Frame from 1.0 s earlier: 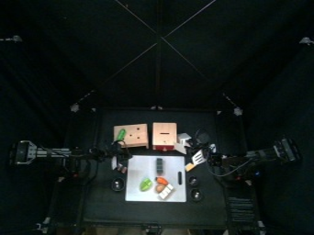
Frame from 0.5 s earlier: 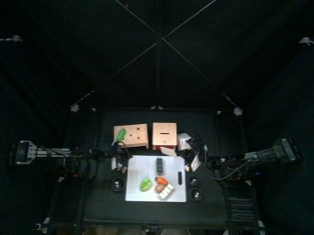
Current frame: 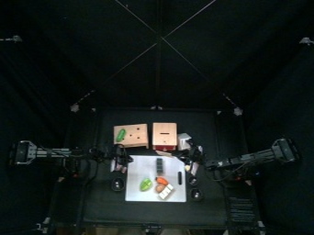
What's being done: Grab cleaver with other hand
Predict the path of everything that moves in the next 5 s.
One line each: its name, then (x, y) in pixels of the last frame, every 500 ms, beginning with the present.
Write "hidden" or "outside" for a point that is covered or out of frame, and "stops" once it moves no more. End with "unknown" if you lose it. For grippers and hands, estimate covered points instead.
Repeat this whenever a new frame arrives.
toy cleaver: (166, 155) (160, 159) (158, 161) stops
robot's left gripper: (130, 160) (130, 164) (137, 163) (144, 159) (146, 161) stops
robot's right gripper: (183, 158) (178, 163) (175, 164) (174, 164) (174, 164) (174, 163) (174, 163) (173, 163) stops

